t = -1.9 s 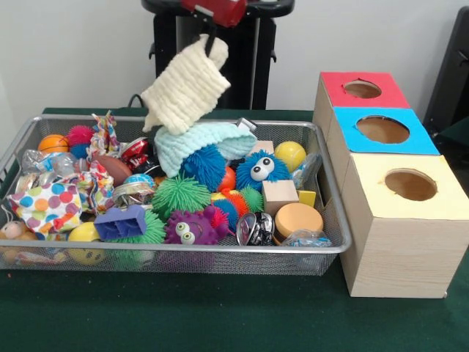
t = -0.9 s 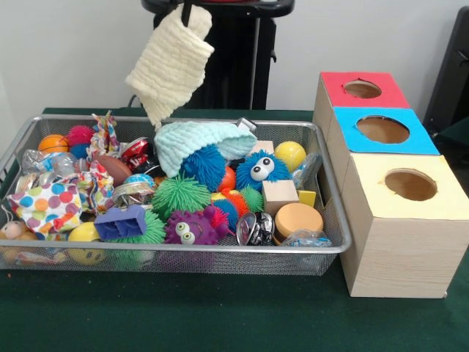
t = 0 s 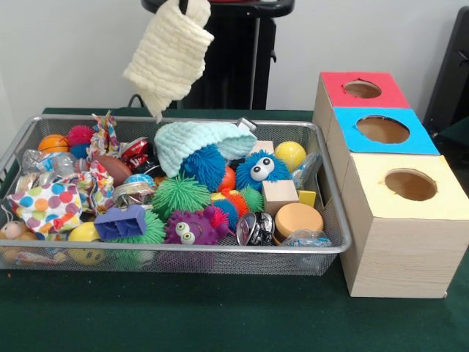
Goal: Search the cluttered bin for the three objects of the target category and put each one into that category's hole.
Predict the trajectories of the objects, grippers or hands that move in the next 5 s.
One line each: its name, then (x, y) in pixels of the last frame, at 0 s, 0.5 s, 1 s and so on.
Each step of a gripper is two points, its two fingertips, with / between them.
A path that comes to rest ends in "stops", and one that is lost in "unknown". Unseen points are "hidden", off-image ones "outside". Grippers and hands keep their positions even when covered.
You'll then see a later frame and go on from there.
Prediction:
cream knitted cloth: (169, 53) (172, 70) (171, 121) stops
gripper: (171, 13)/(168, 12) (183, 15)/(162, 7) (186, 15)/(165, 8) (173, 15)/(152, 7) (95, 36)/(78, 28) (94, 61)/(75, 54) (109, 67)/(89, 61) (125, 75)/(105, 71) (120, 59)/(100, 55) (107, 41)/(88, 36) (109, 42)/(89, 38)

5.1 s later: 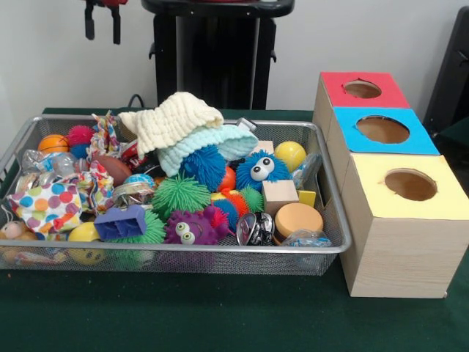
gripper: (109, 42)/(89, 38) (110, 43)/(90, 39) (104, 41)/(84, 37) (102, 41)/(82, 37) (138, 59)/(118, 57) (148, 71)/(129, 69) (147, 71)/(129, 69) (143, 70)/(125, 68) (129, 69)/(112, 67) (131, 72)/(115, 70) (128, 74)/(112, 73)

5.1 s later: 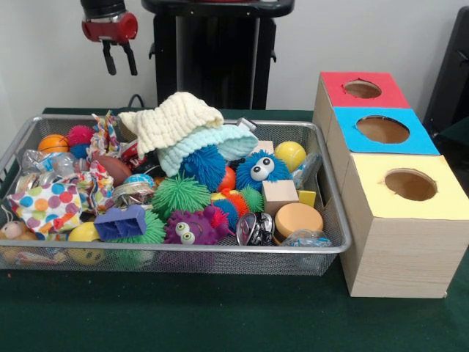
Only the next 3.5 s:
gripper: (125, 75)/(109, 74) (110, 80)/(95, 79) (100, 86)/(84, 85) (91, 95)/(76, 93) (87, 102)/(72, 100) (104, 108)/(86, 107) (113, 114)/(94, 114) (99, 115)/(80, 113)

